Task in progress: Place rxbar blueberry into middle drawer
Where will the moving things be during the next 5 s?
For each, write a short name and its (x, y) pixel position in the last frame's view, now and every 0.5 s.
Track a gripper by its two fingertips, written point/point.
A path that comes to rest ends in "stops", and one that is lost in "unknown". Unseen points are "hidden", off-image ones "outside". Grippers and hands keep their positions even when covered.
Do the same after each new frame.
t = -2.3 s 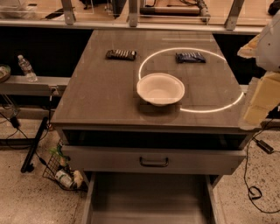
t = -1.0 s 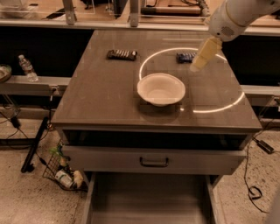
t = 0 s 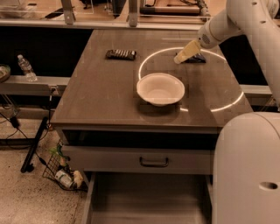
blue rxbar blueberry bar: (191, 58) (191, 58) (190, 58) (190, 58) (187, 58) (183, 61) (185, 66) (207, 77) (224, 89) (230, 97) (243, 125)
robot gripper with yellow fingers: (176, 61)/(194, 42) (176, 63)/(193, 46) (178, 61)/(190, 48) (182, 57)/(187, 51) (182, 54)/(184, 52) (181, 58)/(183, 55) (191, 64)/(192, 61) (215, 65)/(215, 62) (232, 69)/(232, 66) (241, 79)/(240, 75) (256, 111)/(255, 107)

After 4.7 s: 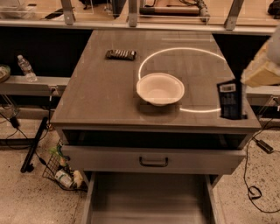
blue rxbar blueberry bar: (232, 99) (249, 138) (248, 185) (223, 208) (213, 218) (194, 218) (178, 217) (173, 214) (168, 211) stops
robot gripper with yellow fingers: (243, 83)/(243, 78) (263, 125)/(262, 121) (259, 172)/(259, 168) (232, 202)/(233, 198) (222, 214)/(222, 210) (202, 217)/(203, 214) (184, 216)/(185, 213) (176, 212)/(177, 209) (168, 209)/(169, 206) stops

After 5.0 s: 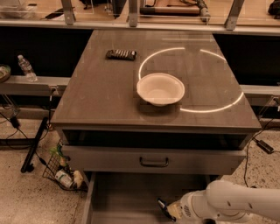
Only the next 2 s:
blue rxbar blueberry bar: (167, 210) (162, 218) (160, 222) stops
robot gripper with yellow fingers: (168, 210)/(169, 207) (158, 218)/(165, 211) (152, 222)/(172, 213) (164, 222)/(183, 210) (186, 222)/(202, 204)

